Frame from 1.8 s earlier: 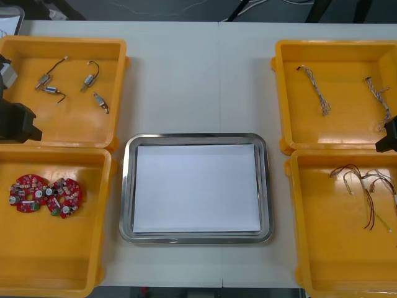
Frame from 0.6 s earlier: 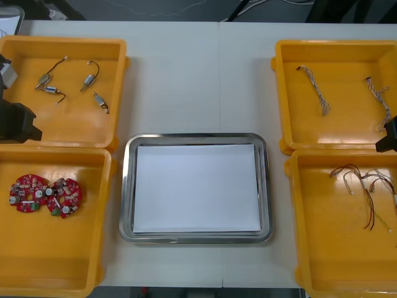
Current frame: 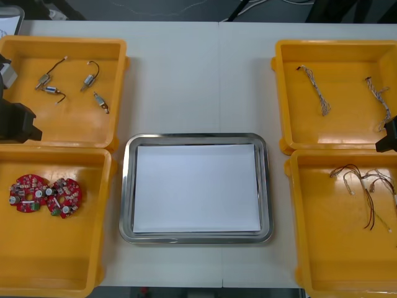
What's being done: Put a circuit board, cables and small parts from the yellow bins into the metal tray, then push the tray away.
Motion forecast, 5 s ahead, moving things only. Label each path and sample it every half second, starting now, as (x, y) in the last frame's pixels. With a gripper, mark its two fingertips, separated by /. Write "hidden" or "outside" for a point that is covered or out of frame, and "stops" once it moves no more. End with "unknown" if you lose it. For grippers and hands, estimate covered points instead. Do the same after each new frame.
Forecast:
robot's left gripper: (39, 137)/(16, 138) (39, 137)/(16, 138) (39, 137)/(16, 138) (39, 137)/(16, 138) (39, 137)/(16, 138) (39, 137)/(16, 138) (38, 140)/(14, 142) (26, 156)/(5, 152) (10, 188)/outside (13, 195)/outside (27, 191)/(5, 191)
robot's right gripper: (378, 150)/outside (378, 150)/outside (378, 150)/outside (378, 150)/outside (378, 150)/outside (378, 149)/outside outside outside outside outside outside

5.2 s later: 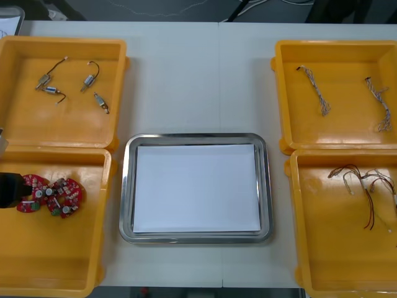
round red circuit board: (29, 193) (29, 193) (29, 193) (29, 193) (29, 193) (30, 194) (30, 193) (31, 192) (33, 191) (25, 184) (15, 181)
round red circuit board: (64, 197) (64, 197) (64, 197) (64, 197) (64, 197) (64, 197) (65, 198) (70, 200) (75, 202) stops
multicoloured wire harness: (390, 196) (390, 196) (390, 196) (390, 196) (389, 197) (387, 198) (389, 198) (390, 199) (391, 199) (379, 204) (367, 215)
robot's left gripper: (30, 191)/(8, 190) (31, 198)/(10, 197) (34, 202)/(12, 200) (38, 204)/(17, 202) (42, 208)/(21, 205) (50, 209)/(30, 207) (49, 207)/(29, 205) (42, 209)/(31, 208) (38, 209)/(36, 209) (32, 204)/(30, 204) (16, 204)/(13, 203)
robot's right gripper: outside (396, 202)/outside (391, 206)/outside (383, 208)/outside (387, 211)/(395, 217) (391, 214)/(391, 214) (392, 212)/(392, 212) outside outside (381, 216)/(382, 216) (369, 221)/(370, 221)

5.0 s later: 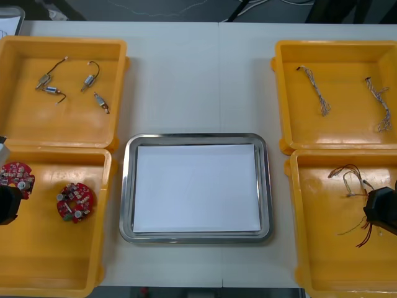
round red circuit board: (15, 181) (42, 149) (96, 150) (134, 161) (152, 176) (154, 184) (156, 191) (158, 199) (158, 201) stops
multicoloured wire harness: (367, 215) (356, 219) (356, 219) (356, 219) (356, 219) (356, 219) (356, 219) (356, 219) (356, 219) (356, 219) (347, 211)
robot's left gripper: (16, 204)/(13, 203) (40, 172)/(38, 171) (99, 173)/(96, 172) (135, 185)/(132, 184) (151, 200)/(149, 199) (158, 210)/(156, 209) (160, 218)/(158, 217) (158, 219)/(156, 218) (158, 224)/(156, 223) (163, 226)/(150, 218) (167, 226)/(149, 217)
robot's right gripper: (369, 221)/(370, 221) (361, 217)/(383, 229) (363, 215)/(385, 228) (361, 198)/(379, 216) (362, 197)/(377, 216) (359, 199)/(373, 218) (357, 206)/(371, 225) (352, 209)/(366, 227) (347, 209)/(361, 227) (344, 208)/(357, 226) (346, 213)/(347, 215)

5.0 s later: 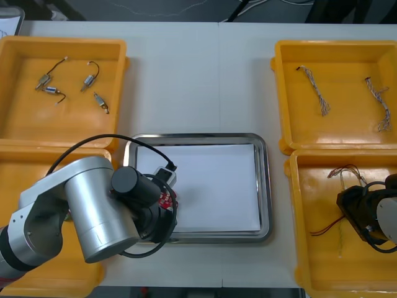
multicoloured wire harness: (347, 211) (347, 211) (347, 210) (366, 202) (381, 183) (382, 167) (372, 155) (343, 153) (296, 172) (252, 191) (230, 204)
robot's left gripper: (167, 226)/(149, 217) (149, 203)/(129, 196) (114, 159)/(91, 158) (70, 135)/(48, 137) (59, 113)/(37, 116) (60, 102)/(39, 105) (71, 102)/(51, 103) (66, 91)/(46, 94) (52, 97)/(32, 101) (38, 89)/(20, 99) (36, 70)/(21, 84)
robot's right gripper: (346, 213)/(347, 215) (345, 214)/(346, 215) (347, 216)/(348, 217) (375, 208)/(376, 209) (393, 180)/(394, 180) (394, 167)/(395, 167) (382, 149)/(383, 149) (347, 148)/(348, 147) (293, 166)/(294, 166) (247, 186)/(247, 185) (215, 203)/(215, 202)

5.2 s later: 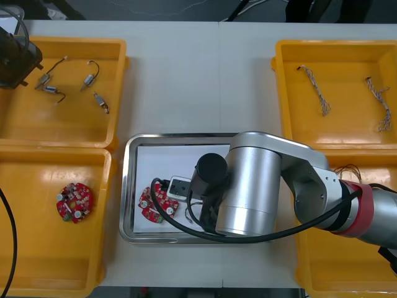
robot's left gripper: (40, 68)/(27, 82) (47, 77)/(35, 91) (52, 81)/(41, 96) (53, 80)/(41, 95) (51, 84)/(39, 98) (52, 81)/(40, 95) (54, 73)/(42, 87) (53, 77)/(42, 91) (56, 83)/(44, 97) (59, 90)/(49, 102) (56, 94)/(53, 98)
robot's right gripper: (213, 208)/(214, 207) (214, 206)/(214, 206) (213, 211)/(216, 196) (213, 215)/(218, 194) (226, 195)/(234, 174) (240, 169)/(257, 155) (273, 145)/(295, 141) (324, 129)/(347, 132) (356, 125)/(379, 132) (359, 132)/(382, 139) (356, 133)/(379, 140)

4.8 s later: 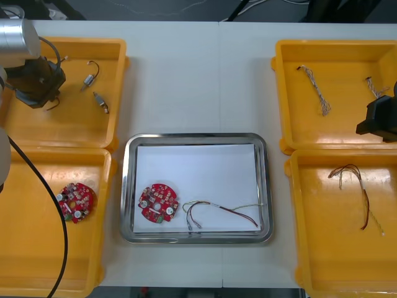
small silver motor with lead: (51, 95) (50, 96) (46, 80) (48, 84) (72, 89) (97, 112) (123, 143) hidden hidden hidden hidden
robot's left gripper: (56, 94)/(53, 98) (56, 96)/(52, 100) (55, 80)/(49, 84) (59, 82)/(52, 85) (84, 90)/(78, 92) (111, 115)/(104, 114) (130, 147)/(124, 145) (149, 156)/(142, 156) (158, 162)/(152, 162) (159, 164)/(152, 163) (156, 166)/(150, 165)
robot's right gripper: (358, 132)/(381, 139) (357, 134)/(380, 141) (362, 118)/(383, 127) (364, 111)/(384, 121) (364, 109)/(383, 117) (362, 118)/(380, 126) (363, 121)/(382, 129) (365, 121)/(384, 130) (375, 126)/(375, 126) (376, 122)/(376, 122) (375, 114)/(375, 114)

